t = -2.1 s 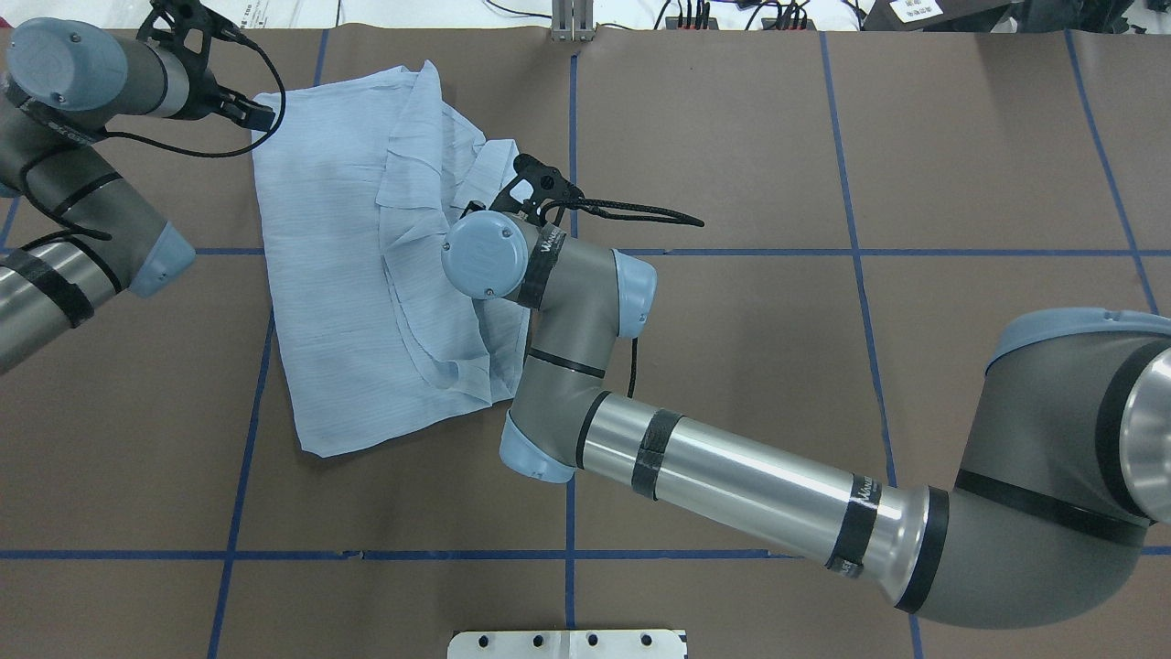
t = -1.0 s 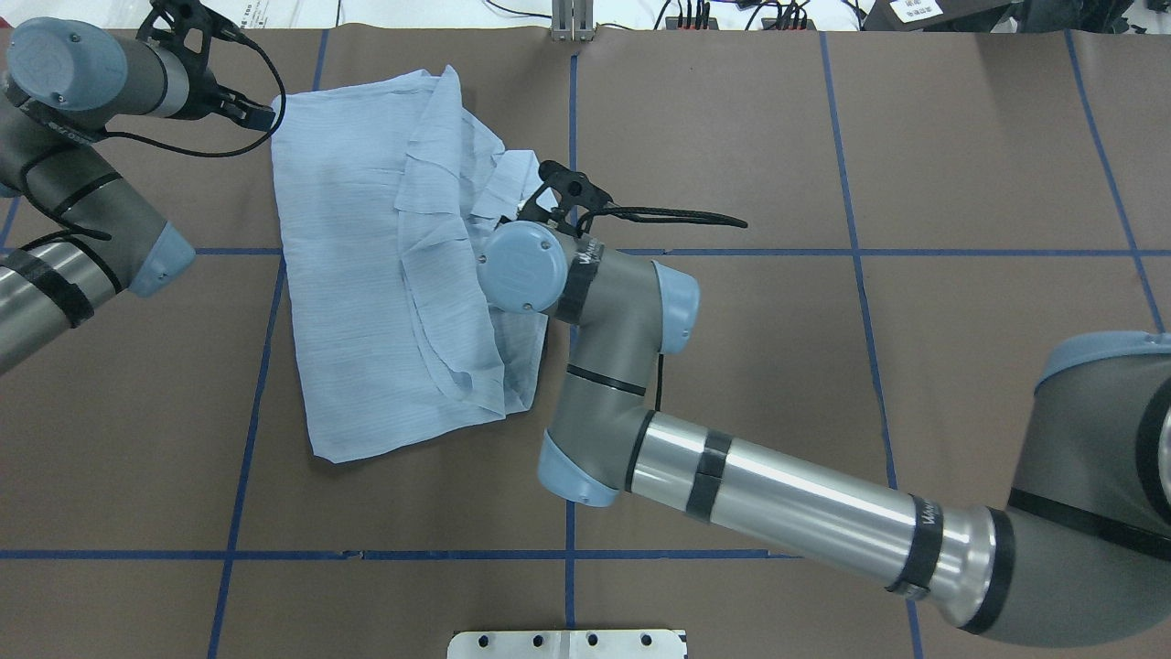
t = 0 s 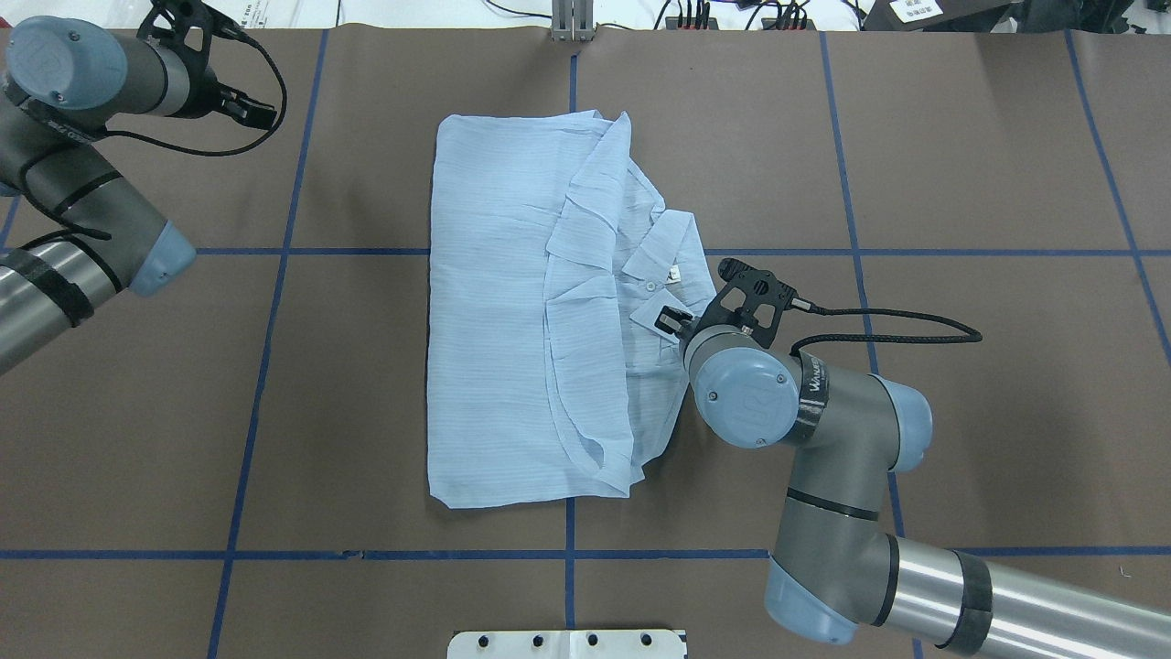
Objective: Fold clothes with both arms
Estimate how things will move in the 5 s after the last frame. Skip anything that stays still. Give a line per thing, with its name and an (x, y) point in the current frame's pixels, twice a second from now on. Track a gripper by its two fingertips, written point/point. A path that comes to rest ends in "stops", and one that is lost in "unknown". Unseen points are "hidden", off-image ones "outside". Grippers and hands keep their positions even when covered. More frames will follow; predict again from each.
light blue shirt: (554, 306) (566, 309) (567, 309) (567, 309) (567, 309) (567, 309) (567, 309) (567, 309) (568, 310) (572, 313) (578, 315)
robot's right gripper: (696, 324)/(698, 325) (706, 305)/(729, 312) (677, 296)/(748, 295) (586, 334)/(654, 318) (552, 372)/(615, 348) (559, 409)/(620, 381) (569, 421)/(622, 394) (587, 415)/(612, 402) (635, 393)/(636, 392) (713, 385)/(719, 382) (696, 356)/(751, 336)

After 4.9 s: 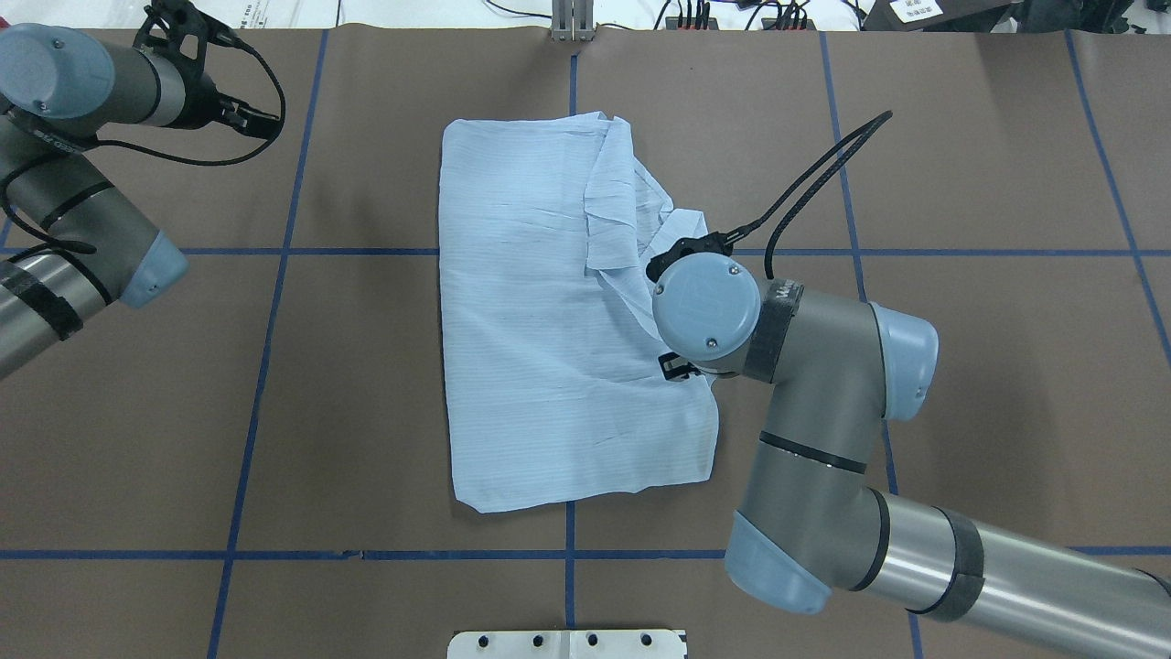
robot's left gripper: (218, 93)/(276, 124) (210, 101)/(267, 132) (204, 106)/(262, 137) (204, 106)/(263, 137) (206, 106)/(264, 137) (207, 106)/(265, 137) (216, 111)/(273, 142) (270, 143)/(327, 162) (353, 290)/(415, 303) (411, 416)/(476, 424) (429, 474)/(492, 483)
robot's right gripper: (705, 365)/(750, 347) (627, 303)/(692, 283) (604, 291)/(649, 275) (610, 291)/(640, 280) (630, 283)/(630, 283) (705, 266)/(705, 266) (710, 262)/(751, 254) (697, 246)/(769, 244) (727, 281)/(793, 286) stops

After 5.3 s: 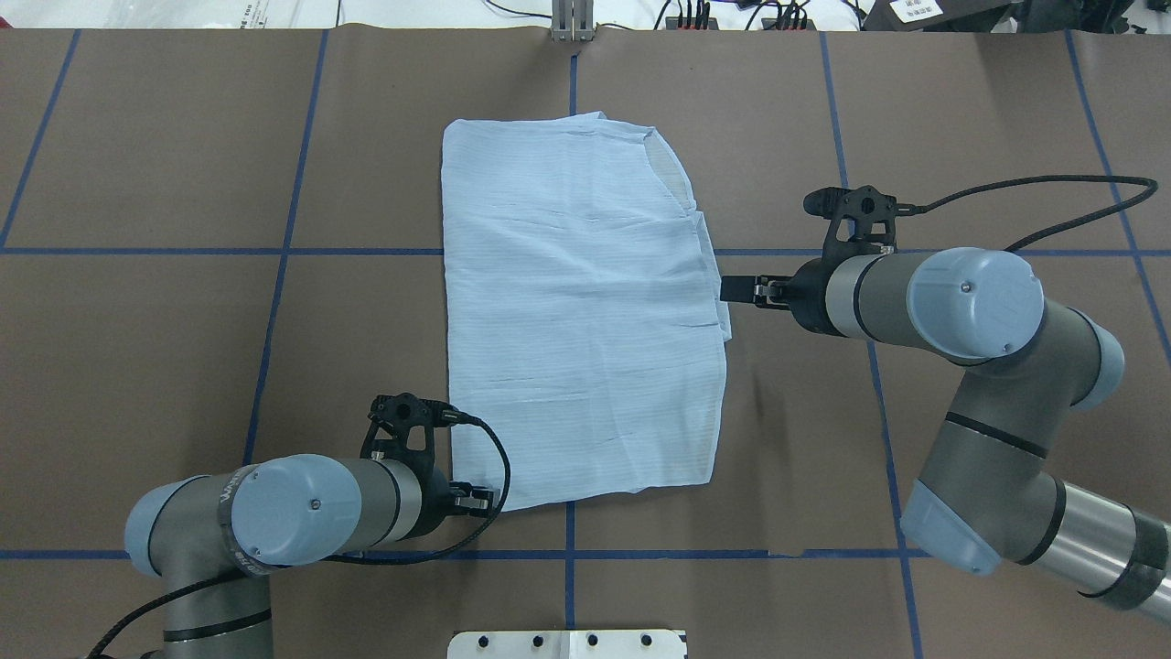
robot's left gripper: (443, 488)/(496, 496) (457, 483)/(501, 486) (449, 481)/(492, 478) (451, 486)/(491, 483) (474, 484)/(475, 484) (476, 480)/(477, 480) stops
robot's right gripper: (726, 289)/(790, 295) (724, 291)/(789, 297) (724, 292)/(788, 297) (724, 292)/(788, 297) (724, 295)/(788, 303) (680, 321)/(742, 353) (637, 400)/(691, 442) (616, 424)/(667, 469) (613, 437)/(663, 482) (613, 446)/(665, 491) (620, 447)/(655, 480)

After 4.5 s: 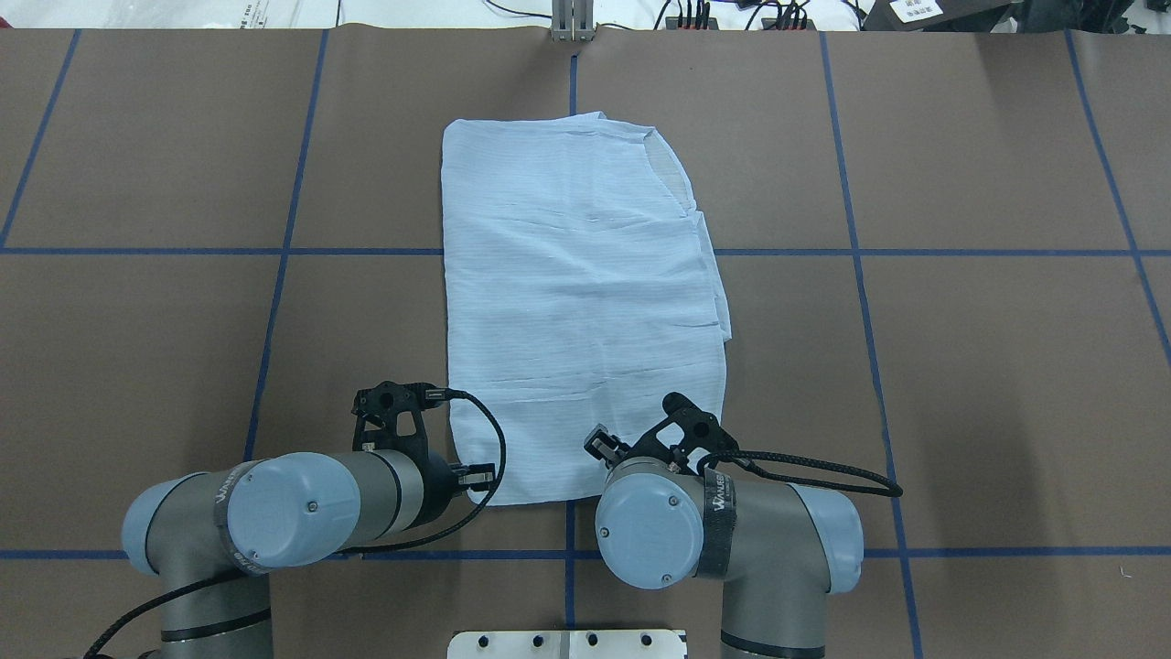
light blue shirt: (578, 315) (578, 315) (578, 313) (578, 319) (577, 355) (577, 372) (579, 350) (580, 330) (580, 326) stops
robot's left gripper: (476, 474)/(476, 474) (475, 474)/(476, 474) (476, 474)/(477, 474) (484, 477)/(485, 477) (468, 507)/(470, 507) (453, 461)/(454, 461) (443, 322)/(444, 322) (447, 250)/(449, 250) (458, 236)/(459, 236) stops
robot's right gripper: (614, 446)/(665, 491) (621, 448)/(654, 479) (634, 458)/(636, 460) (629, 436)/(631, 437) (658, 449)/(660, 451) (649, 427)/(651, 429) (624, 343)/(626, 344) (606, 272)/(607, 273) (583, 240)/(584, 241) (584, 233)/(585, 234) (588, 231)/(590, 232)

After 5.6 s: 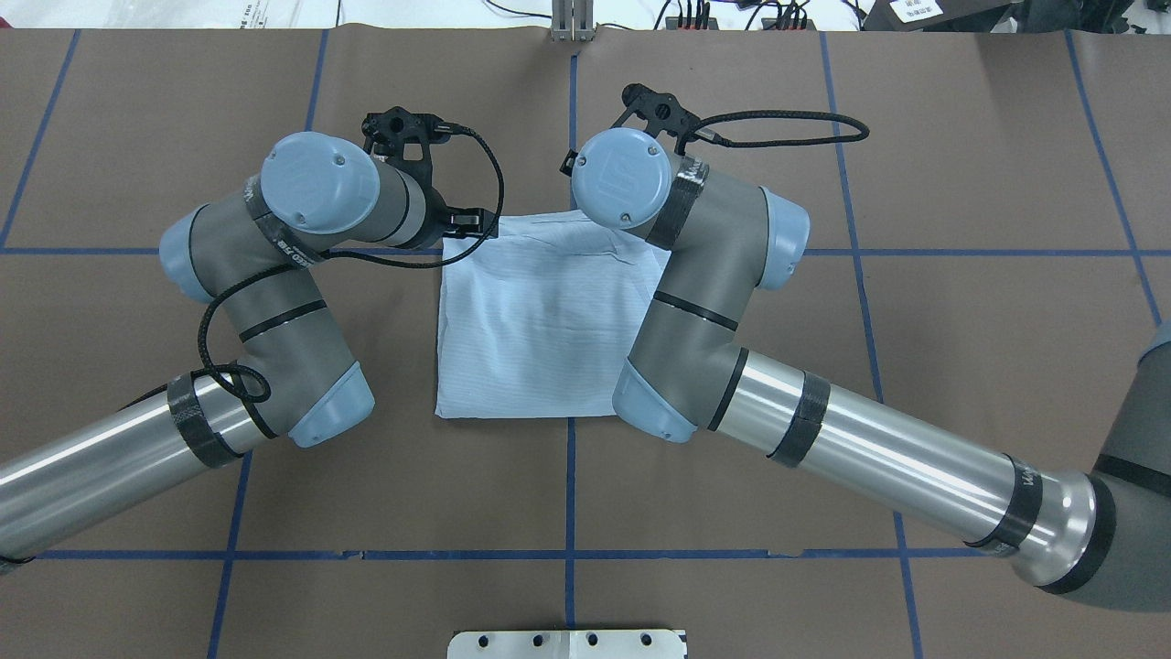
robot's left gripper: (427, 229)/(485, 232) (425, 248)/(488, 253) (408, 226)/(470, 230) (380, 176)/(444, 179) (363, 168)/(429, 176) (357, 167)/(424, 175) (360, 162)/(428, 170) (360, 162)/(428, 170) (356, 167)/(423, 175) (322, 183)/(390, 196) (212, 206)/(279, 233)
robot's right gripper: (595, 181)/(645, 209) (612, 177)/(672, 208) (615, 181)/(675, 211) (621, 189)/(680, 218) (638, 248)/(702, 276) (637, 334)/(701, 358) (644, 358)/(707, 381) (643, 372)/(706, 393) (645, 348)/(711, 367) (753, 253)/(827, 260) (1014, 208)/(1090, 189)

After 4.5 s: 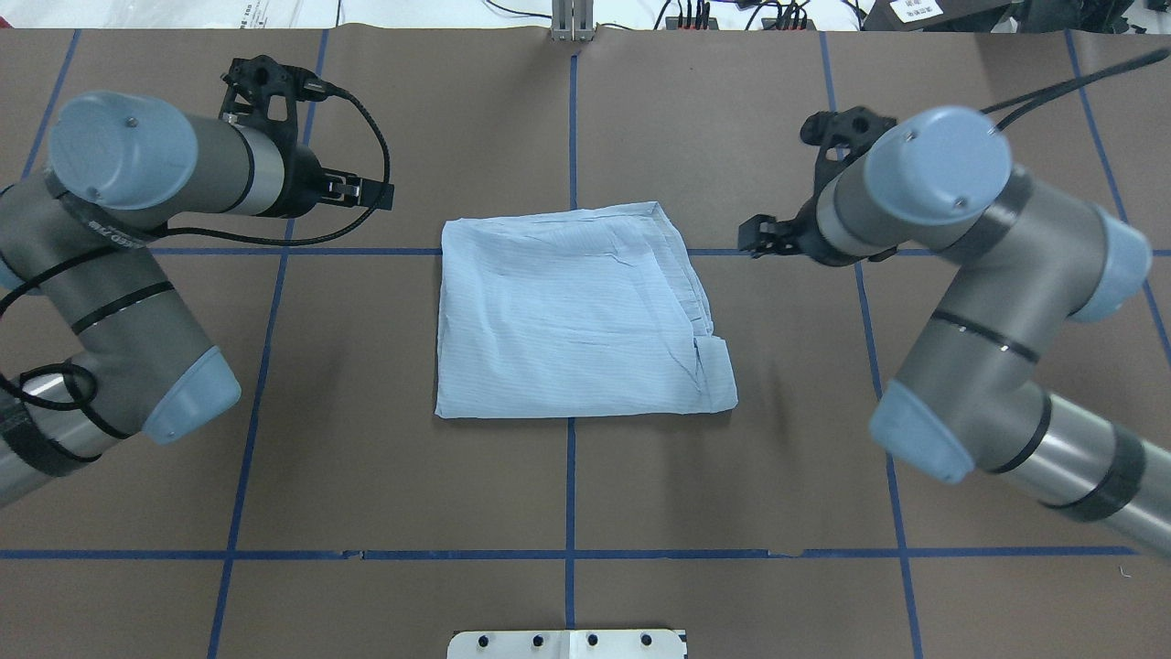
robot's left gripper: (319, 185)/(387, 198) (204, 205)/(271, 234) outside/(19, 232) outside outside outside outside outside outside stops
robot's right gripper: (762, 249)/(836, 254) (1028, 208)/(1103, 188) outside outside outside stops

